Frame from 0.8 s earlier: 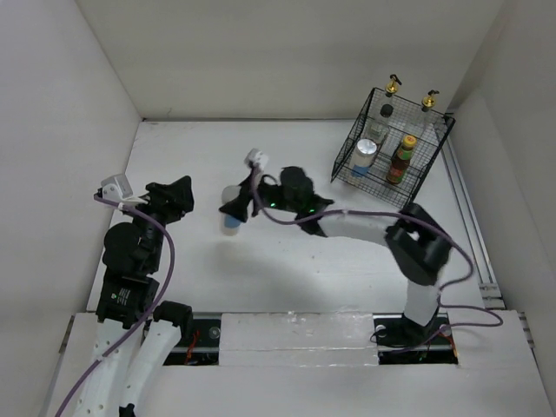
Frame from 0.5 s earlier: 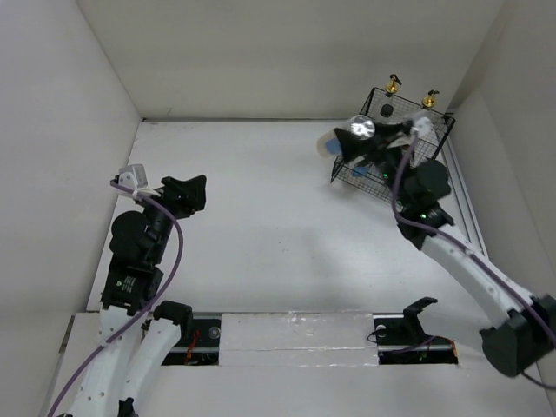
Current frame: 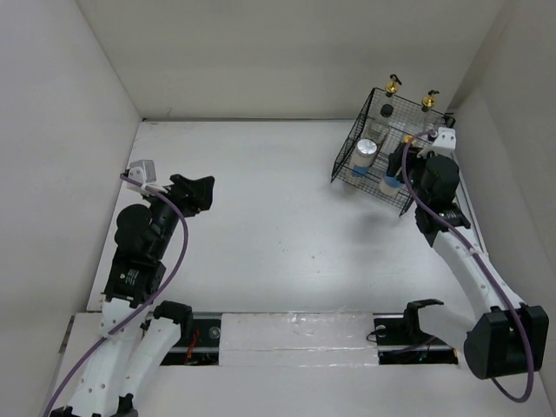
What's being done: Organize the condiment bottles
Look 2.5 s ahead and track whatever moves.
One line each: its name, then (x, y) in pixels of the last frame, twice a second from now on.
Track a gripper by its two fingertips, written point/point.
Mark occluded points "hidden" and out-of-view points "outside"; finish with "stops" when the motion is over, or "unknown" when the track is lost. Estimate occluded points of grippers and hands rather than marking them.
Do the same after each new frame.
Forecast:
right gripper: (388, 172)/(406, 167) (388, 168)/(405, 162) (384, 168)/(400, 162) (380, 169)/(396, 163) (374, 171)/(389, 159) (365, 178)/(360, 149)

